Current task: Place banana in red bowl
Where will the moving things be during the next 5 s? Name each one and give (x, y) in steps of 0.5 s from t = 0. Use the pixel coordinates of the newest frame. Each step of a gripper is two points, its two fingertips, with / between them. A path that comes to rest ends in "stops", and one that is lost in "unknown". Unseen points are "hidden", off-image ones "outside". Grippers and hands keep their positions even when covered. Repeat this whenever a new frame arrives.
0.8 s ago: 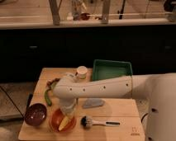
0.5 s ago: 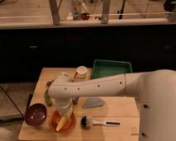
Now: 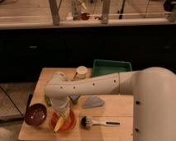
robot's right gripper: (67, 120)/(56, 116) (71, 122)/(52, 114) (70, 121)/(52, 113) (70, 120)/(52, 112) (71, 119)/(52, 111) stops

